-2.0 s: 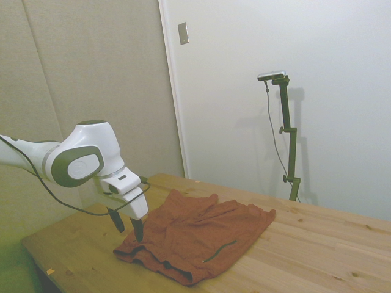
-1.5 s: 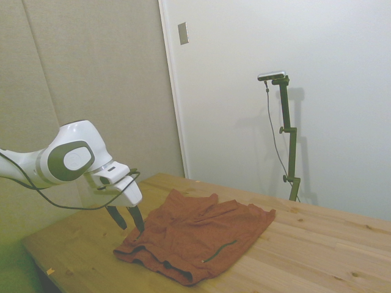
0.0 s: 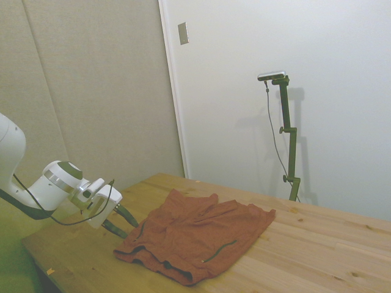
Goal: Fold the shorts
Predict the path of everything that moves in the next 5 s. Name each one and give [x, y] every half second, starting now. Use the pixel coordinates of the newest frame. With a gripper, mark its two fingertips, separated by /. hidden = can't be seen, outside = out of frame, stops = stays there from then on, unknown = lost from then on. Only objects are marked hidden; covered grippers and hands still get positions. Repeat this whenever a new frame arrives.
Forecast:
rust-red shorts: [193, 235] [194, 235] [194, 235] [194, 235] [194, 235] [194, 235] [197, 235] [199, 235] [203, 236] [206, 236] [207, 238]
gripper: [136, 225]/[126, 235] [144, 228]/[136, 241] [143, 226]/[134, 237] [141, 231]/[136, 238] [140, 234]/[138, 237] [139, 233]/[139, 233] [153, 215]/[153, 215] [172, 216]/[172, 216] [184, 211]/[184, 211] [198, 213]/[198, 213] [200, 233]/[200, 233]

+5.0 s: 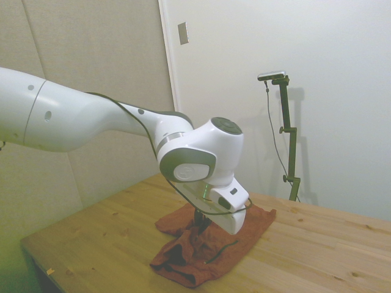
gripper: [200, 233]/[200, 233] [210, 237]/[204, 231] [206, 223]/[190, 210] [174, 200]/[156, 199] [165, 206]/[150, 217] [159, 212]/[148, 228] [172, 212]/[161, 228] [183, 212]/[172, 227] [164, 205]/[150, 218] [168, 211]/[153, 227] [180, 218]/[166, 234]

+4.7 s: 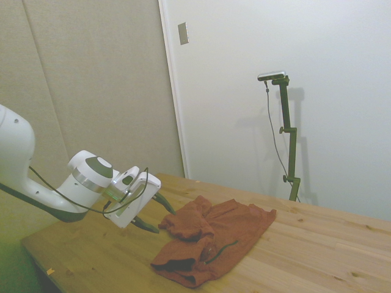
gripper: [175, 215]/[160, 231] [183, 217]/[169, 232] [195, 212]/[182, 226] [193, 211]/[181, 224] [190, 216]/[184, 222] [188, 219]/[186, 220] [187, 209]/[186, 211] [200, 188]/[200, 188] [218, 189]/[218, 189] [229, 194]/[229, 194] [235, 199]/[235, 199]

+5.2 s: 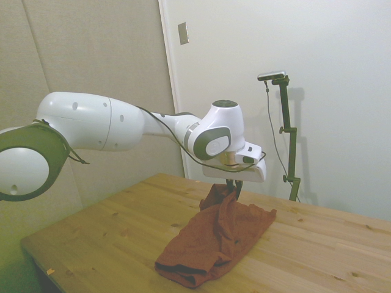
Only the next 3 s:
rust-red shorts: [215, 237] [218, 237] [223, 236] [224, 236] [222, 239] stops
gripper: [237, 199]/[237, 199] [248, 204]/[248, 204] [259, 208]/[259, 208] [259, 204]/[257, 203] [264, 202]/[253, 195] [248, 183]/[228, 176] [203, 161]/[183, 157]

